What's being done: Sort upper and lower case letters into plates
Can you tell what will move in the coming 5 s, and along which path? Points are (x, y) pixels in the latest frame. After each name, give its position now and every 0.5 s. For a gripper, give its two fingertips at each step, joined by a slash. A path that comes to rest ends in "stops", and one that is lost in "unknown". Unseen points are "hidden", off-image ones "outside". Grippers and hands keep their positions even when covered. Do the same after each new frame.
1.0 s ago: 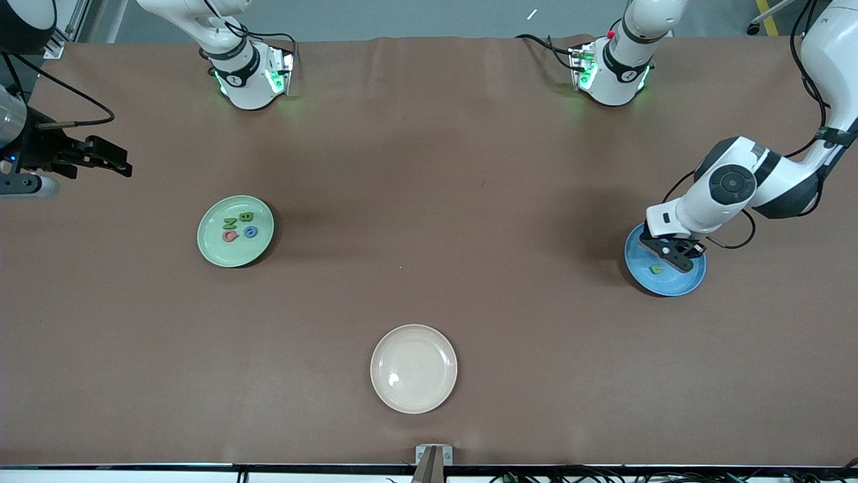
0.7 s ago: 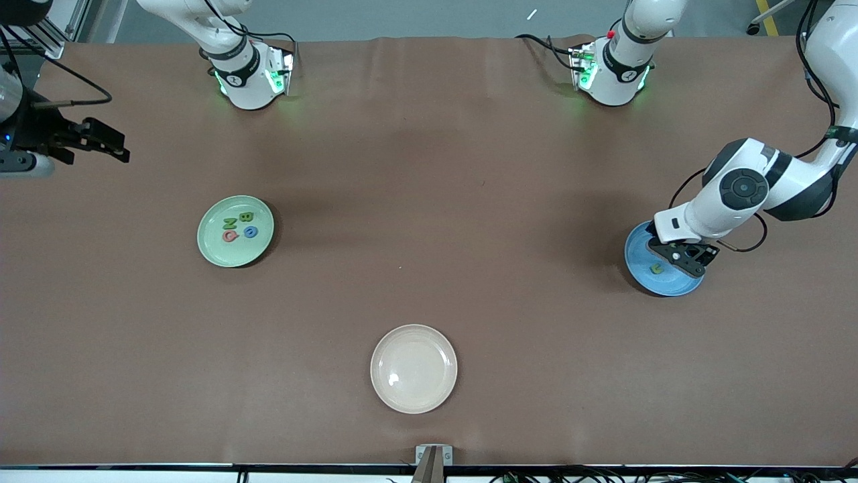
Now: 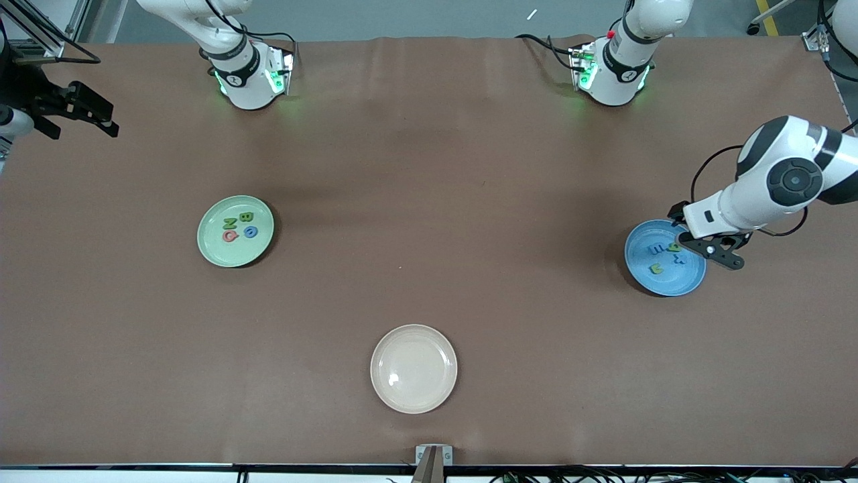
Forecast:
robot's left gripper: (677, 223)/(714, 241) (679, 224)/(718, 240) (689, 230)/(729, 244) (686, 229)/(729, 240) (726, 194)/(775, 201) (759, 158)/(816, 163) (769, 157)/(827, 162) (761, 165)/(820, 172) (754, 179)/(813, 184) (745, 181)/(804, 184) (747, 182)/(806, 185)
robot's right gripper: (62, 135)/(116, 133) (62, 141)/(115, 139) (57, 156)/(111, 153) stops

